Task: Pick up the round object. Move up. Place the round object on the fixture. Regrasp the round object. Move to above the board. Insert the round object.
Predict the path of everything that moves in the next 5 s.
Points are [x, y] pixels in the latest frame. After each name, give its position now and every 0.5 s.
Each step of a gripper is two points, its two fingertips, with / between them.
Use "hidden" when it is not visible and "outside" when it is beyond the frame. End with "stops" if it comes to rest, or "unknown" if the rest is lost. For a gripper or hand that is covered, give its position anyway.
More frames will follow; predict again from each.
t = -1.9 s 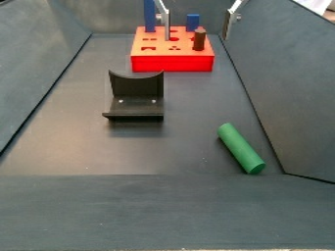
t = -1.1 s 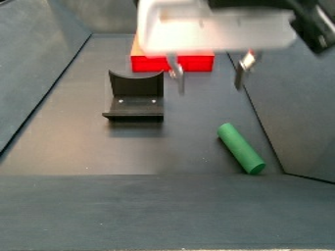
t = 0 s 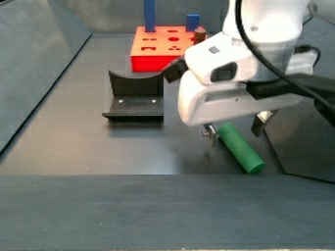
green cylinder: [241, 148] [243, 148] [245, 147] [247, 146] [251, 133] [257, 119] [266, 98] [275, 72] [242, 45] [200, 29] [177, 24]
gripper: [212, 142]/[252, 133] [227, 145]/[244, 141] [228, 145]/[245, 141] [230, 145]/[246, 141] [233, 131]/[250, 126] [235, 118]/[254, 113] [241, 98]/[262, 94] [251, 72]/[273, 68] [216, 42]/[237, 43] [187, 29]/[206, 30] [167, 24]/[185, 25]

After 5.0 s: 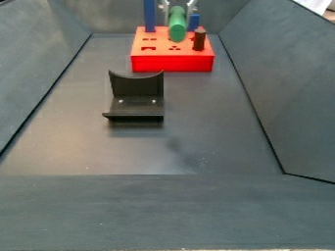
green cylinder: [177, 24] [160, 25] [144, 26] [134, 30] [135, 57] [136, 84] [135, 88] stops
gripper: [167, 24]/[185, 25] [149, 24]/[168, 25] [134, 24]/[154, 25] [123, 23]/[144, 23] [126, 46]/[145, 46] [127, 77]/[144, 76] [126, 84]/[143, 84] [113, 71]/[152, 71] [108, 44]/[150, 44] [108, 9]/[152, 8] [109, 8]/[153, 5]

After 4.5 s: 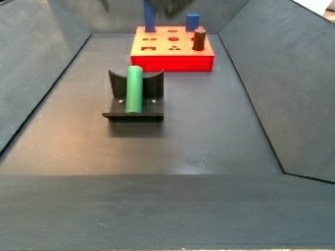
green cylinder: [135, 89] [135, 89] [135, 89] [135, 89] [135, 89] [135, 89] [135, 89] [135, 89] [135, 89] [137, 85] [135, 63]
gripper: [108, 9]/[152, 8] [109, 8]/[153, 5] [109, 11]/[153, 6] [109, 11]/[154, 7] [109, 9]/[156, 6] [109, 6]/[156, 4] [111, 18]/[157, 15] [117, 54]/[159, 50] [120, 77]/[158, 73] [130, 85]/[146, 83] [127, 62]/[145, 60]

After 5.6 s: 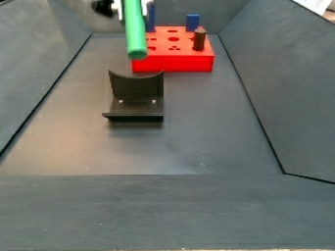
green cylinder: [135, 26] [136, 1] hidden hidden hidden hidden hidden [177, 0] [176, 2] [175, 11] [175, 22]
gripper: [126, 23]/[146, 19] outside outside outside outside outside outside outside outside [169, 5]/[181, 7] [169, 16]/[181, 17]

